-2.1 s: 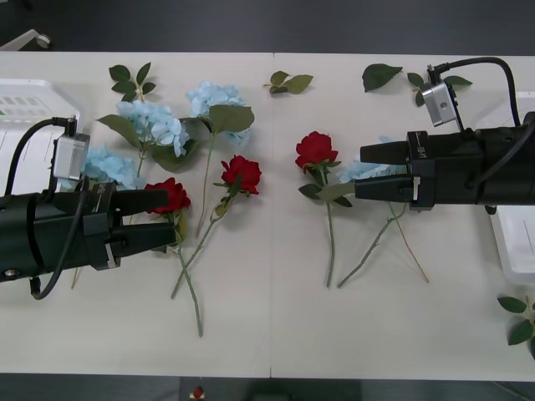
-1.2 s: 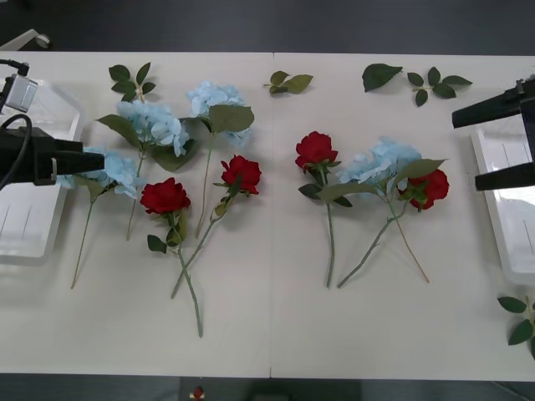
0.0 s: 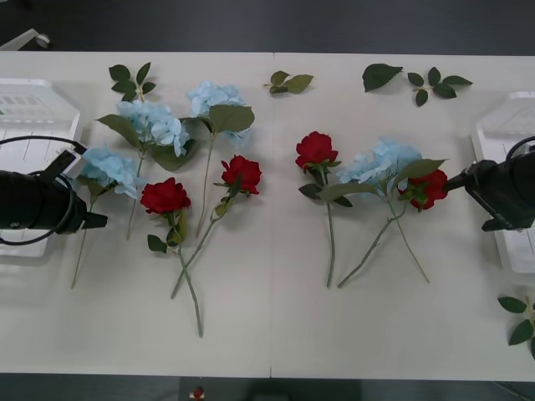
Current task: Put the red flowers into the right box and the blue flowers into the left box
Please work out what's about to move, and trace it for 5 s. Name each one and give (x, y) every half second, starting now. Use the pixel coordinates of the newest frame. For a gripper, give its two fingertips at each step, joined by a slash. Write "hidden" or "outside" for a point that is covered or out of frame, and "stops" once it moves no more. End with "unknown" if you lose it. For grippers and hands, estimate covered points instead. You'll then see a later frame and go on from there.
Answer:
blue hydrangea: (95, 182) (96, 183) (51, 138) (7, 94) hidden hidden (11, 157) stops
red rose: (410, 206) (410, 206) (410, 206) (410, 206) (407, 205) (438, 145) (531, 146) hidden hidden hidden hidden
robot's left gripper: (105, 220)/(76, 197) (112, 221)/(96, 209) (100, 213)/(100, 213) outside outside outside outside (23, 142)/outside (130, 137)/(92, 136) (161, 162)/(125, 158) (152, 164)/(145, 163)
robot's right gripper: (446, 189)/(481, 224) (419, 197)/(455, 228) (400, 201)/(433, 230) (398, 209)/(417, 227) (409, 214)/(409, 215) (436, 156)/(437, 156) outside outside outside outside (431, 165)/(473, 150)

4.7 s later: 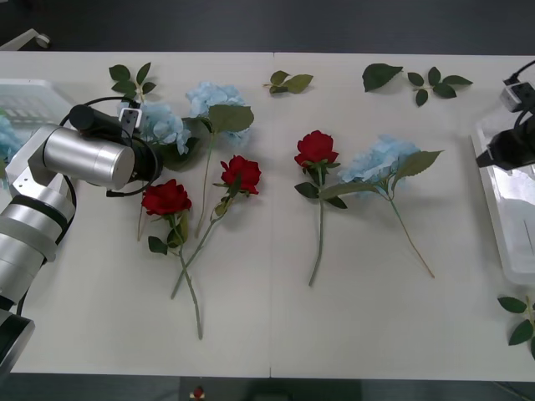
blue hydrangea: (151, 145) (142, 142) (63, 92) (4, 107) hidden (6, 175) stops
blue hydrangea: (385, 179) (385, 179) (385, 179) (381, 190) (380, 189) (400, 165) (351, 100) (301, 52) (250, 68) (246, 69) (236, 82)
robot's left gripper: (159, 165)/(131, 162) (136, 160)/(135, 160) (55, 115)/(55, 115) outside outside outside outside (116, 163)/(88, 152) (147, 243)/(145, 217) (231, 233)/(235, 209) (263, 168)/(257, 149)
robot's right gripper: (484, 162)/(532, 149) (426, 181)/(467, 166) (392, 213)/(429, 196) (372, 225)/(408, 209) (384, 214)/(389, 211) (398, 198)/(398, 198) (381, 98)/(381, 98) (285, 97)/(285, 97) (242, 112)/(242, 112) (239, 113)/(239, 113) (233, 127)/(233, 126)

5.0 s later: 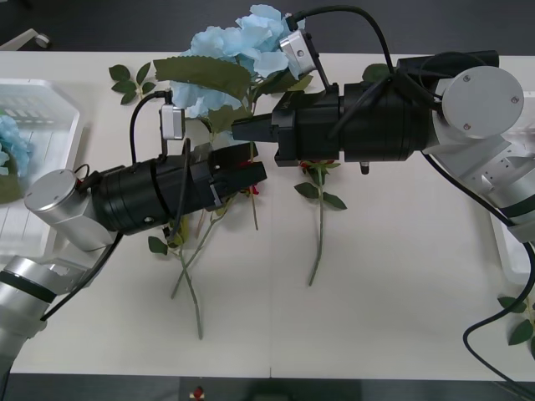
blue hydrangea: (236, 82) (189, 82) (143, 83) (86, 84) hidden hidden hidden hidden (4, 121) stops
red rose: (318, 182) (318, 182) (318, 182) (318, 182) (318, 182) (318, 182) (319, 182) (319, 182) (319, 182) (339, 177) (427, 132)
robot's left gripper: (263, 168)/(257, 149) (266, 159)/(265, 156) (250, 156)/(250, 156) (102, 165)/(102, 165) outside outside outside outside outside (76, 170)/(33, 163) (142, 193)/(102, 198)
robot's right gripper: (233, 127)/(233, 126) (227, 126)/(227, 126) (225, 127)/(233, 120) (218, 135)/(240, 114) (308, 153)/(328, 126) (390, 164)/(425, 141) (349, 181)/(386, 160) (318, 196)/(351, 175) (312, 199)/(331, 186) (319, 191)/(319, 191) (457, 143)/(458, 143)

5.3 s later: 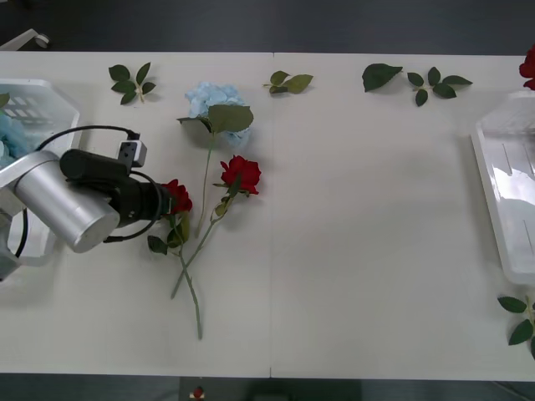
red rose: (530, 74) (532, 104) (533, 134) (527, 147) (522, 153) stops
red rose: (172, 233) (173, 235) (174, 236) (172, 234) (167, 233) (141, 215) (109, 166) (129, 136) (195, 123) (244, 110) (262, 113)
robot's left gripper: (173, 201)/(130, 200) (190, 202)/(147, 201) (186, 227)/(144, 224) (175, 226)/(143, 224) (173, 216)/(160, 215) (156, 212)/(155, 212) (104, 143)/(103, 143) (124, 130)/(124, 130) (219, 107)/(219, 106) (260, 93)/(260, 93) (289, 100)/(288, 100)
robot's right gripper: outside outside outside outside outside (499, 133)/(507, 118) (416, 140)/(415, 128) (359, 153)/(363, 132) (325, 210)/(329, 190) (268, 222)/(281, 195) (244, 220)/(257, 202)

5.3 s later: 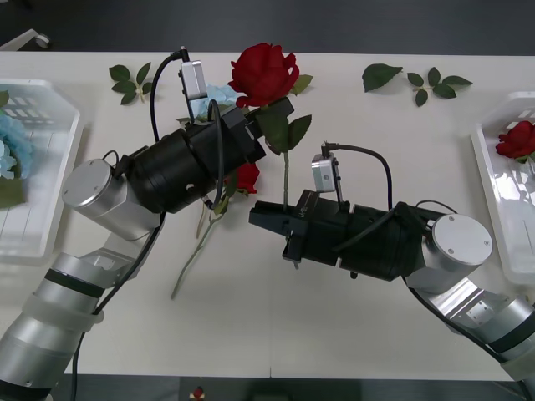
blue hydrangea: (217, 131) (217, 131) (217, 131) (217, 131) (217, 131) (217, 131) (216, 131) (214, 129) (179, 106) (129, 73) hidden
red rose: (273, 115) (251, 119) (304, 122) (475, 94) (528, 94) hidden (532, 138) stops
robot's left gripper: (289, 101)/(289, 101) (260, 109)/(254, 107) (148, 158)/(143, 142) (126, 114)/(100, 114) (198, 130)/(163, 129) (216, 141)/(178, 136) (226, 147)/(189, 139) (214, 162)/(199, 159) (197, 140)/(197, 140) (27, 80)/(27, 80) outside
robot's right gripper: (249, 211)/(252, 208) (251, 210)/(251, 209) (308, 201)/(308, 200) (477, 169)/(478, 169) outside outside outside (514, 167)/outside (473, 156)/(473, 144) (385, 174)/(385, 155) (349, 186)/(354, 163)

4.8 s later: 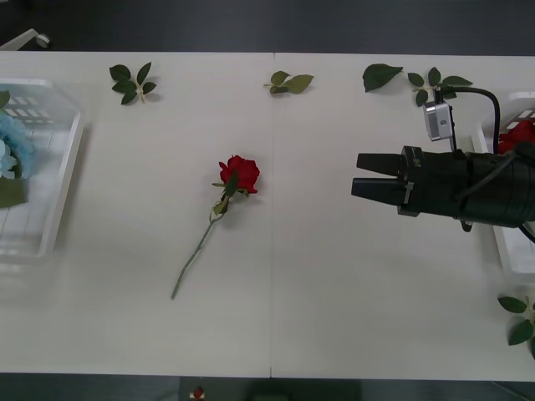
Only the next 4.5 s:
robot's left gripper: outside outside outside outside outside (95, 164)/(50, 154) (197, 198)/(161, 183) (245, 192)/(212, 177) (240, 198)/(208, 181) (224, 193)/(221, 191)
robot's right gripper: (352, 182)/(356, 160) (349, 186)/(354, 164) (343, 208)/(347, 183) (340, 204)/(345, 174) (341, 207)/(345, 177) (341, 207)/(345, 177) (341, 206)/(344, 176) (342, 209)/(344, 179) (352, 211)/(354, 180) (353, 211)/(355, 180)

